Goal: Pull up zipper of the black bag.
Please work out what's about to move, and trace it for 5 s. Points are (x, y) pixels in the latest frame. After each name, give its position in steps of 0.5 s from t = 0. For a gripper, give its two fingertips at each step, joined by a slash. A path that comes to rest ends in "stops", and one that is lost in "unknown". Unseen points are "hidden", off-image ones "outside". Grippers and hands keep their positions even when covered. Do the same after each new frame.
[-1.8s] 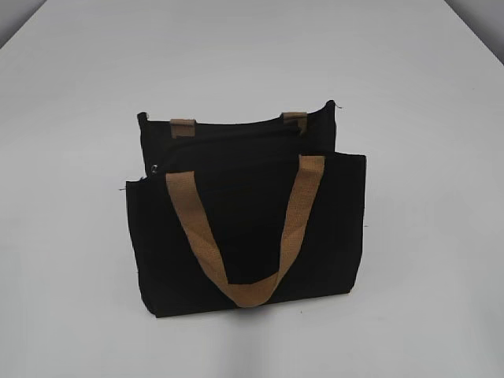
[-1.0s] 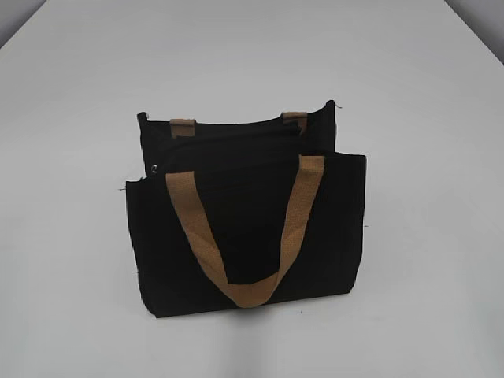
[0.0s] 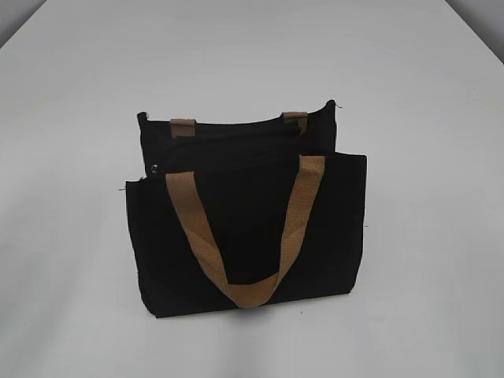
black bag with brown handles: (246, 214) (246, 214) (246, 214) (246, 214) (246, 214) (246, 214) (249, 212) (251, 212) (249, 214) (248, 214) (230, 219)
robot's left gripper: outside (17, 144)/(48, 135) (57, 123)/(79, 125) outside/(13, 172) (23, 176)/(52, 181) (99, 210)/(122, 221) (137, 233)/(161, 250) (177, 201)/(188, 208) (138, 207)/(138, 207) (108, 165)/(108, 165) (82, 128)/(82, 128)
robot's right gripper: outside (474, 180)/outside (416, 184)/(457, 152) (416, 184)/(457, 151) (416, 184)/(457, 151) (416, 182)/(457, 150) (415, 183)/(456, 150) (415, 183)/(455, 150) (329, 142)/(357, 93) (147, 187)/(163, 148) (117, 177)/(129, 153)

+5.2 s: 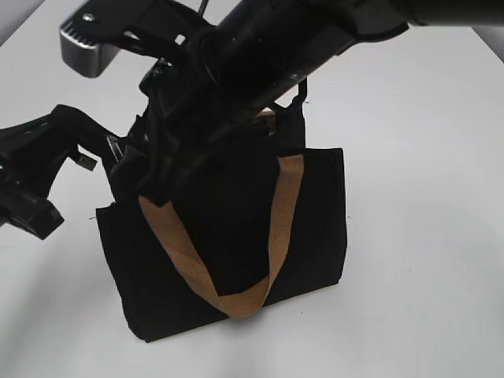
robot's left gripper: (82, 117)/(82, 117) (87, 115)/(87, 115) (83, 127)/(83, 127) (95, 167)/(95, 167) (92, 119)/(92, 119) (90, 115)/(90, 115) (89, 113)/(89, 113) (97, 146)/(97, 146) (68, 162)/(68, 162) (58, 176)/(58, 176) (57, 147)/(57, 147)
robot's right gripper: (117, 177)/(129, 154) (121, 176)/(128, 161) (146, 167)/(149, 161) (160, 171)/(163, 165) (155, 163)/(157, 158) (145, 166)/(149, 158) (148, 172)/(151, 165) (159, 161)/(159, 161) (192, 159)/(192, 159) (268, 129)/(268, 129) (162, 145)/(171, 127)

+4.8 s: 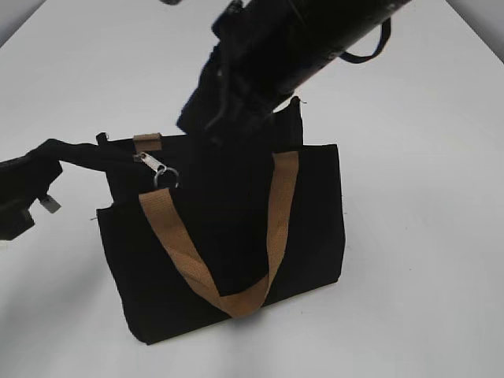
black bag with brown handles: (220, 223) (212, 223) (208, 224) (205, 225) (204, 225) (210, 224) (214, 223) (219, 221) (216, 224) (211, 226) (209, 227)
robot's left gripper: (60, 158)/(60, 158) (53, 126)/(53, 126) (56, 124)/(56, 124) (54, 119)/(54, 119) (55, 119)/(55, 119) (55, 138)/(55, 138) (52, 157)/(52, 157) (59, 166)/(60, 166) (45, 193)/(87, 195) outside outside
robot's right gripper: (183, 127)/(186, 121) (151, 154)/(161, 135) (118, 171)/(129, 151) (129, 173)/(140, 153) (137, 173)/(139, 170) (172, 153)/(172, 153) (260, 141)/(260, 141) (307, 141)/(307, 140) (386, 128)/(412, 113) outside outside

